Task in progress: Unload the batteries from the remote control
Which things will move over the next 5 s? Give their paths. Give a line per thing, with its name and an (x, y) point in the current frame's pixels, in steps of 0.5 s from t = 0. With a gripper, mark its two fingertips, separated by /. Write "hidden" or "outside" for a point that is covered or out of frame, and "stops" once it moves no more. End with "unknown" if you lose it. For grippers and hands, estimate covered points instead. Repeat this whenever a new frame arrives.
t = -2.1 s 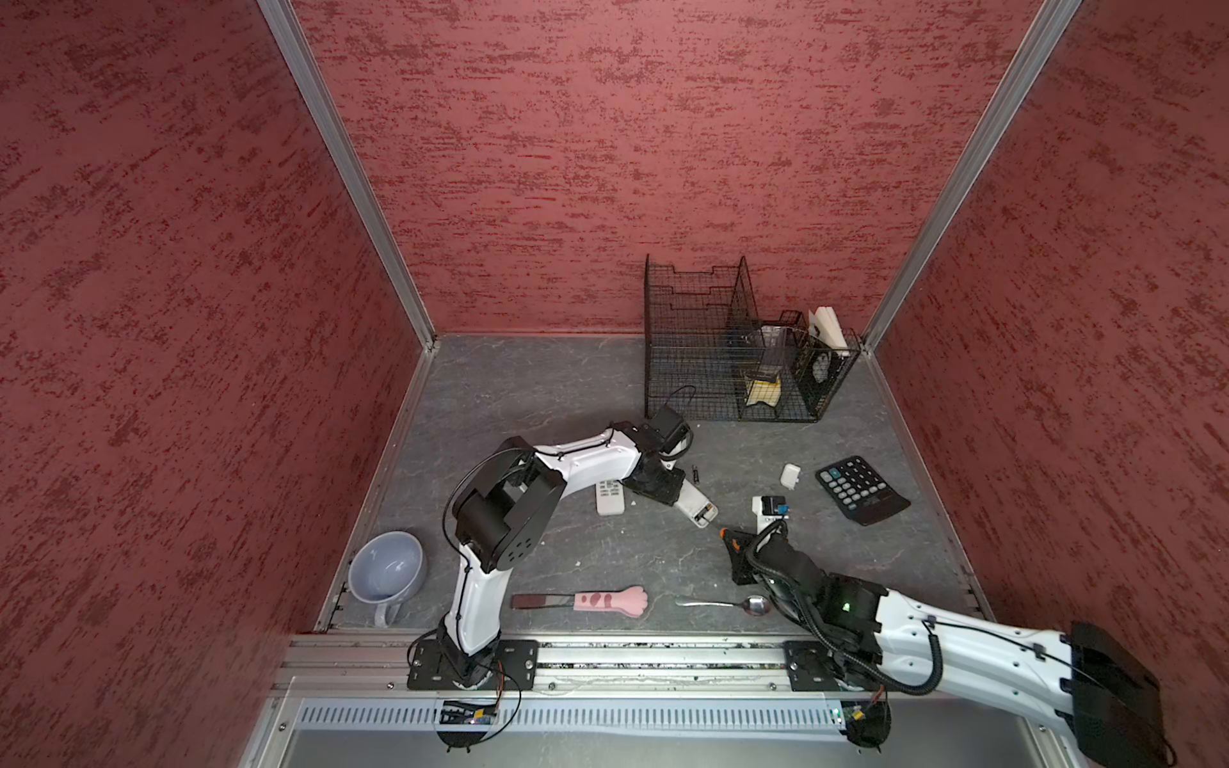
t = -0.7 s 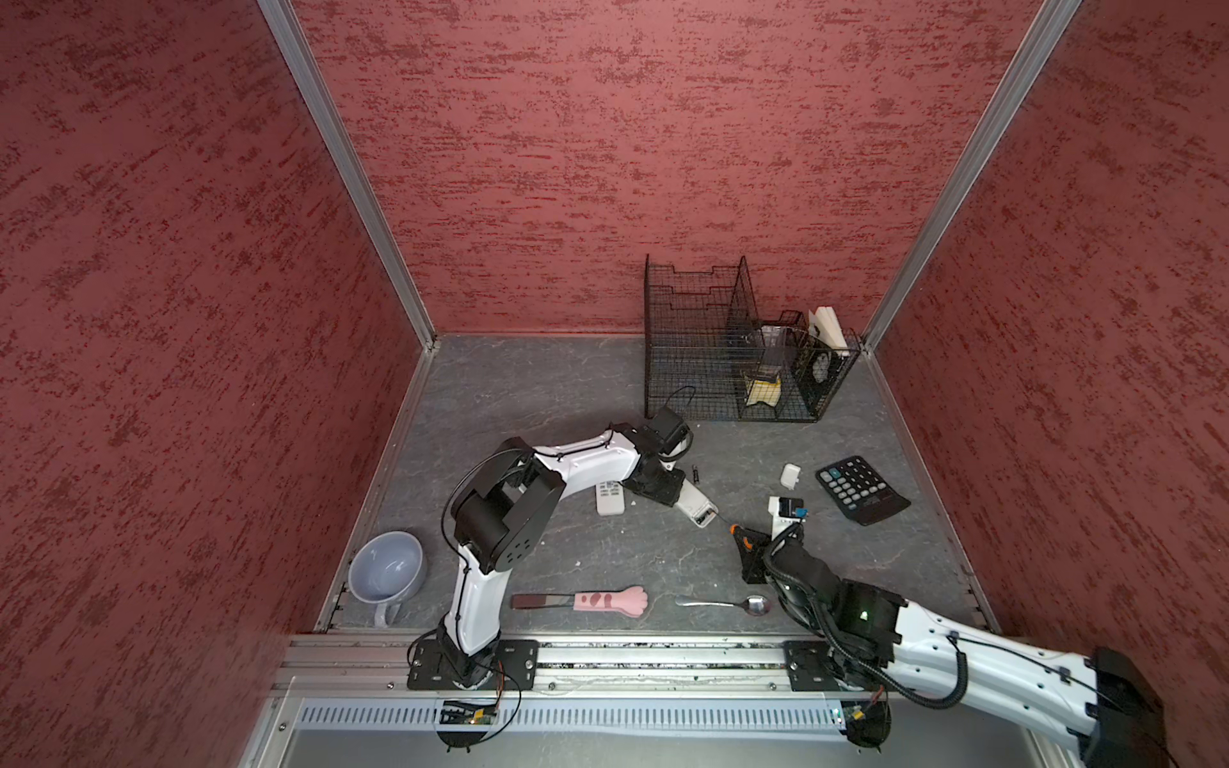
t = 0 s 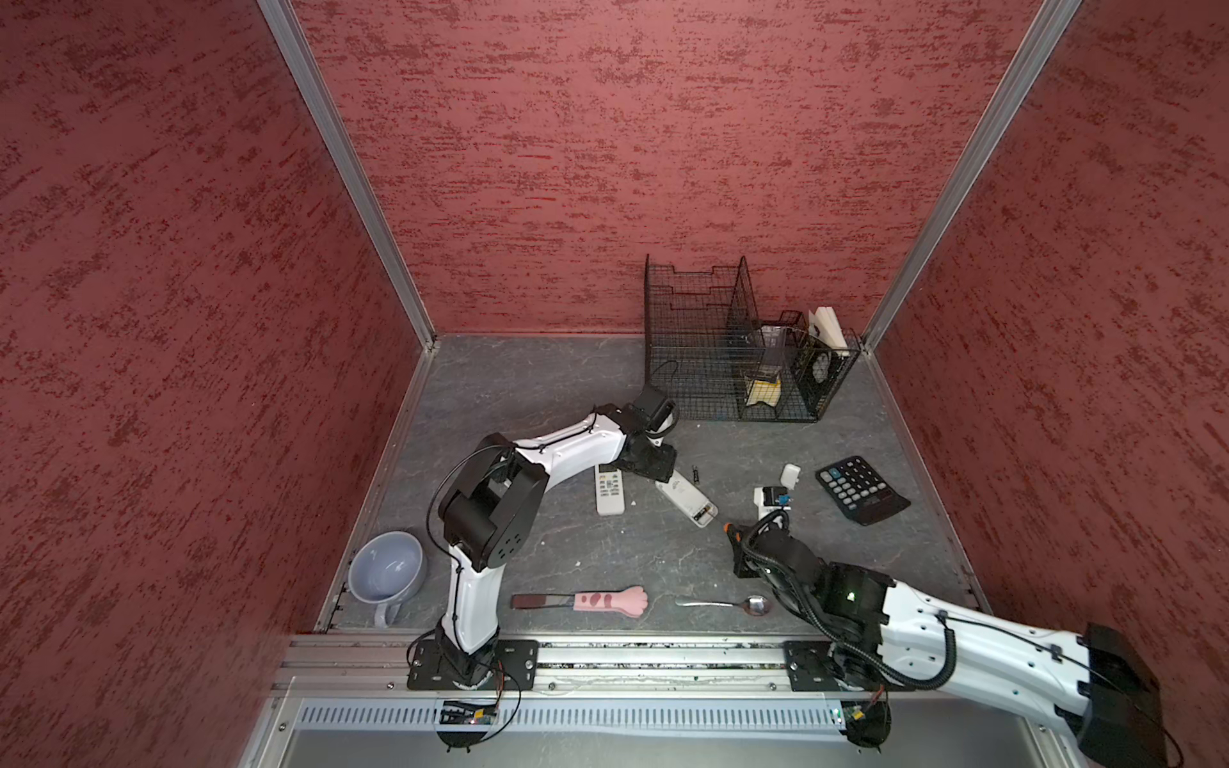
robot's left gripper: (647, 467)/(672, 474) (659, 460)/(682, 467) (658, 462)/(681, 469) (658, 466)/(680, 472) (659, 471)/(681, 478) (657, 474)/(678, 480) (657, 474)/(678, 480) (655, 478)/(676, 482) (662, 493)/(683, 497) stops

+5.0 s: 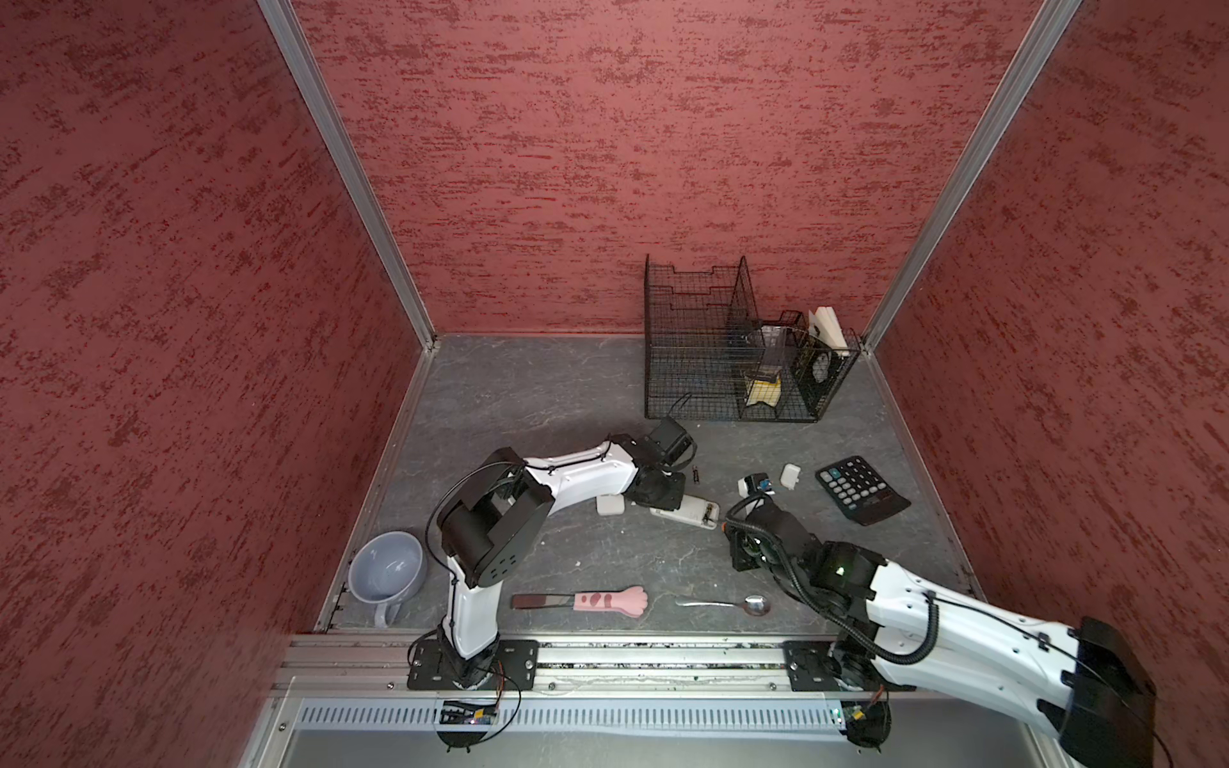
small dark battery: (710, 513) (708, 512) (706, 499) (705, 480) (705, 480) (705, 480) (705, 480) (705, 480) (705, 480) (705, 480) hidden
robot's left gripper: (664, 501)/(675, 502) (666, 497)/(676, 499) (671, 497)/(679, 499) (670, 496)/(683, 498) (646, 472)/(666, 473) (610, 475)/(634, 474) (598, 471)/(623, 469) (585, 477)/(617, 474) (593, 481)/(626, 482) (602, 469)/(629, 472) (597, 470)/(619, 471)
robot's right gripper: (726, 529)/(734, 528) (724, 531)/(732, 529) (725, 514)/(733, 513) (726, 502)/(734, 501) (755, 502)/(763, 504) (756, 502)/(764, 505) (756, 512)/(770, 517) (754, 514)/(773, 520) (744, 481)/(768, 487) (746, 480)/(770, 485) (732, 481)/(753, 484)

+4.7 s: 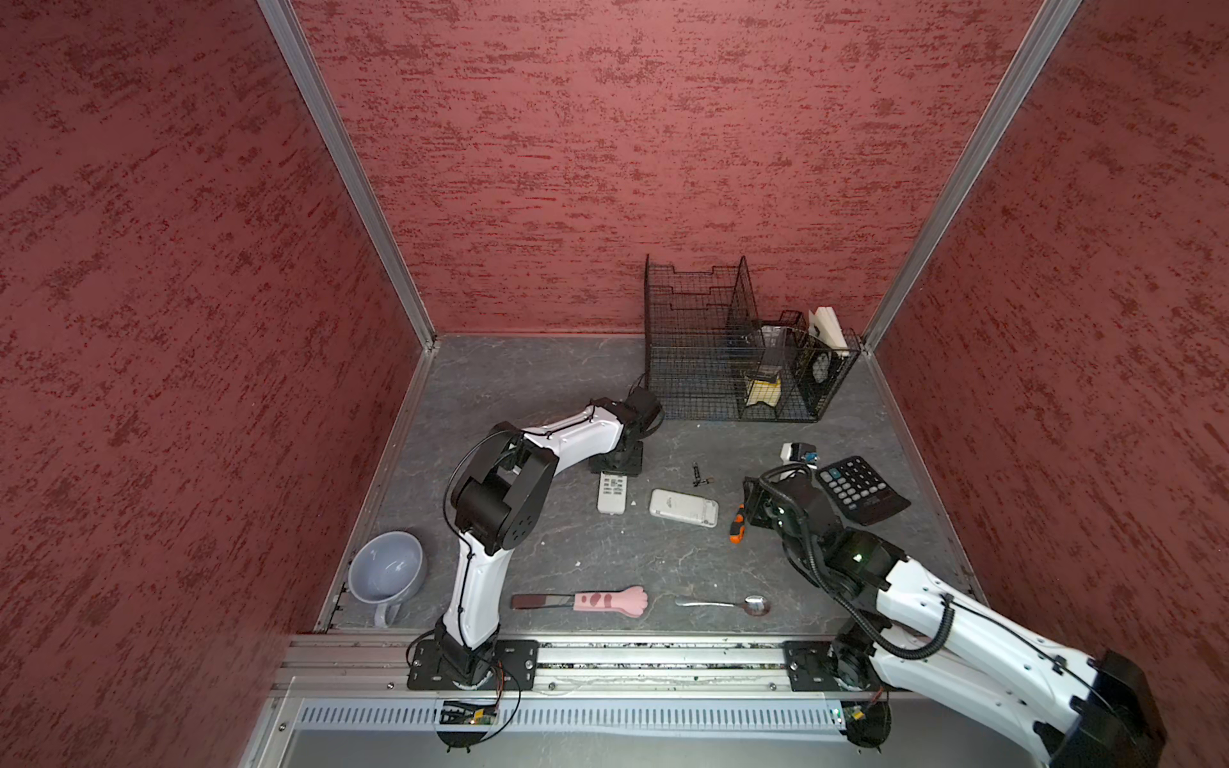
white remote control with display: (613, 488) (616, 487) (620, 486) (624, 486) (626, 482) (632, 478) (632, 476) (617, 476) (611, 476) (608, 475) (603, 462)
robot's left gripper: (603, 468)/(625, 469) (589, 479)/(612, 476) (605, 465)/(626, 458) (616, 465)/(636, 456) (618, 463)/(639, 454) (605, 455)/(630, 442) (594, 464)/(619, 445) (599, 482)/(616, 466) (603, 481)/(610, 474) (602, 476)/(607, 471) (596, 458)/(600, 452)
robot's right gripper: (745, 481)/(769, 485) (705, 484)/(725, 485) (643, 492)/(663, 491) (628, 491)/(647, 490) (624, 488)/(631, 488) (628, 491)/(635, 490) (634, 499)/(641, 494) (626, 499)/(632, 493) (623, 499)/(629, 493) (623, 495)/(628, 489) (619, 486)/(632, 474)

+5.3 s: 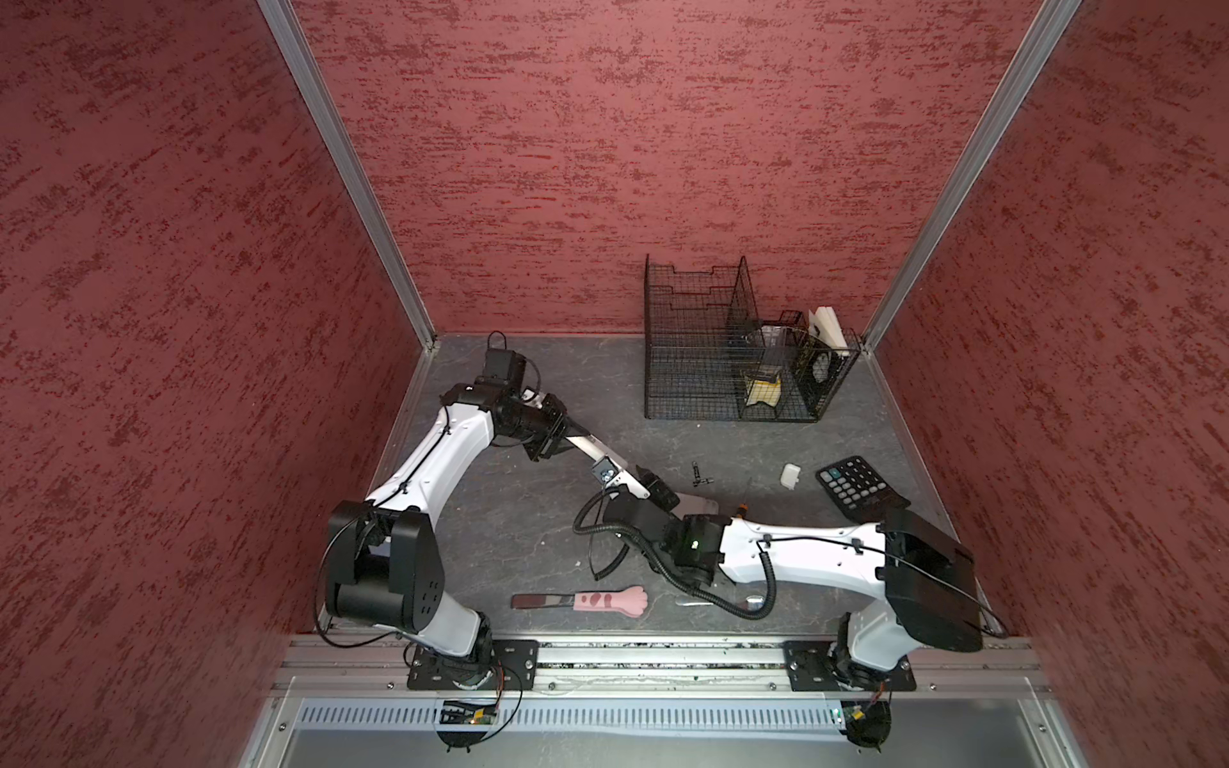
white remote control with display: (599, 451) (612, 435) (627, 428) (636, 426) stops
white battery cover: (618, 463) (634, 445) (651, 437) (661, 434) (661, 433) (661, 433) (661, 435) stops
robot's left gripper: (585, 440)/(588, 435) (594, 425)/(596, 420) (615, 416)/(614, 412) (624, 420)/(623, 417) stops
robot's right gripper: (619, 486)/(638, 469) (645, 468)/(670, 461) (677, 428)/(698, 435) (658, 429)/(678, 436) (652, 428)/(668, 434) (658, 427)/(670, 433) (670, 428)/(684, 435) (658, 429)/(674, 438) (664, 434)/(677, 441) stops

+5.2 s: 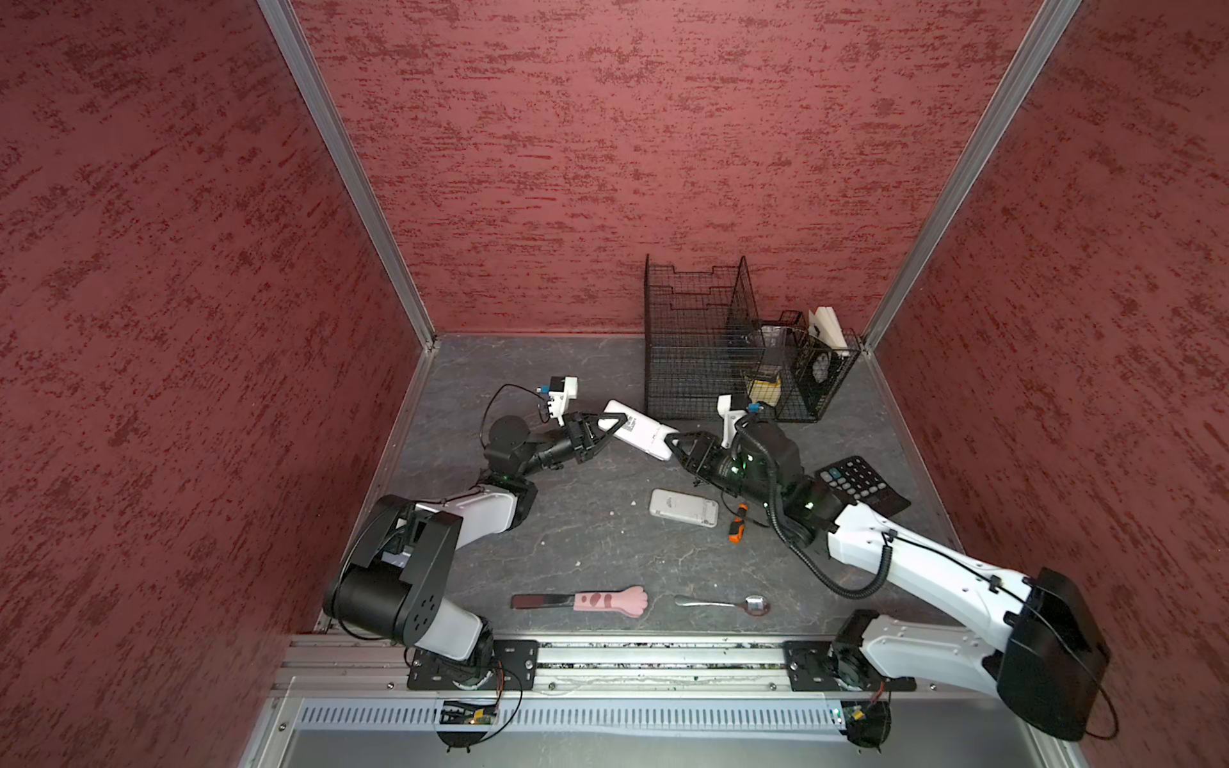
white remote control with display: (639, 430) (639, 432) (636, 428) (636, 429) (632, 429) (621, 452) (610, 480) (603, 491) (602, 496) (601, 501) (600, 508)
white battery cover: (663, 444) (663, 444) (659, 440) (659, 441) (662, 441) (706, 441) hidden hidden hidden (732, 465) hidden
robot's left gripper: (626, 421)/(626, 418) (626, 422)/(627, 420) (623, 421)/(623, 418) (624, 421)/(625, 419) (620, 420)/(620, 417) (610, 443)/(611, 440) (597, 476)/(599, 473) (592, 486)/(595, 483) stops
robot's right gripper: (667, 437)/(674, 442) (664, 437)/(671, 442) (660, 435)/(666, 439) (656, 433)/(661, 437) (656, 430)/(658, 431) (707, 425)/(709, 427) (737, 456)/(740, 458) stops

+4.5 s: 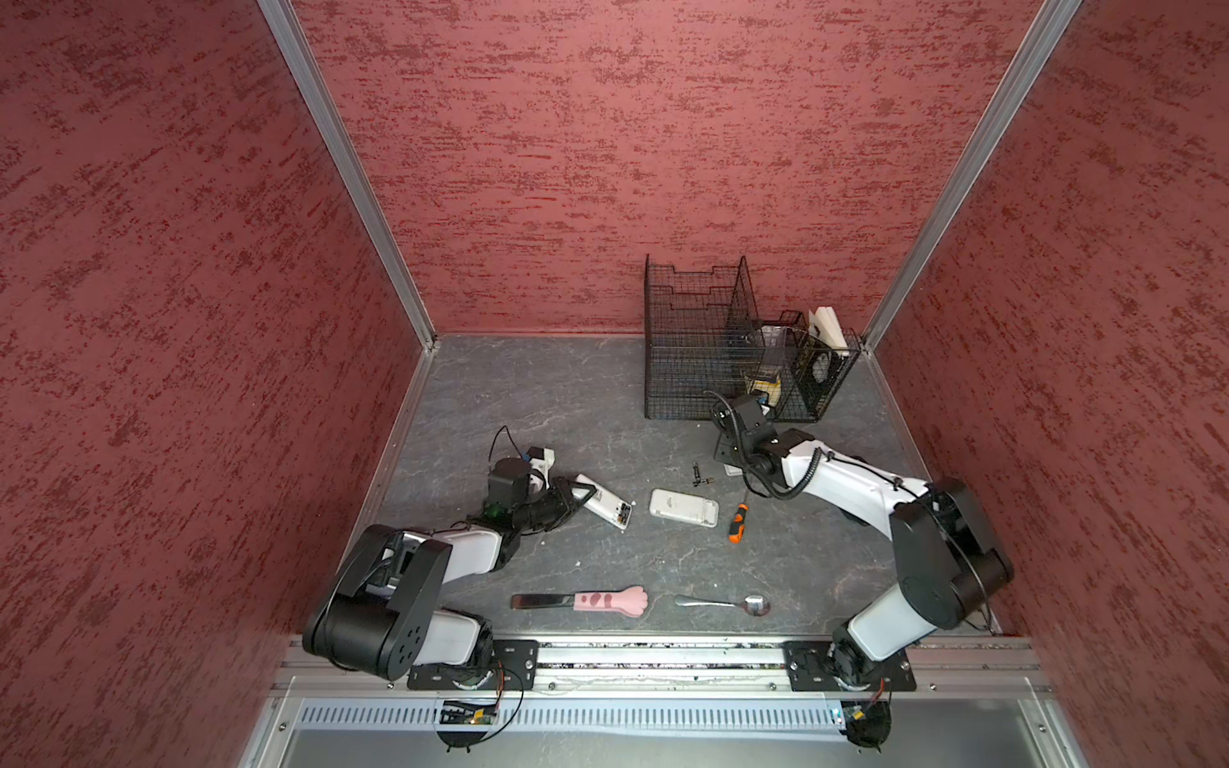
white remote control with display: (601, 501) (600, 508) (599, 515) (599, 520) stops
robot's left gripper: (591, 493)/(595, 490) (591, 495)/(594, 492) (580, 517)/(592, 507) (564, 536)/(582, 521) (551, 532)/(568, 517) (555, 512)/(571, 498) (551, 503)/(565, 489) (549, 501)/(564, 486) (551, 486)/(566, 471) (559, 482)/(575, 467) (560, 484)/(577, 469)
robot's right gripper: (725, 445)/(740, 449) (728, 452)/(744, 458) (722, 459)/(739, 466) (711, 466)/(728, 472) (649, 514)/(650, 514) (630, 551)/(631, 551) (622, 535)/(623, 535) (625, 521)/(627, 521) (691, 511)/(711, 514) (736, 520)/(757, 526) (724, 520)/(744, 526)

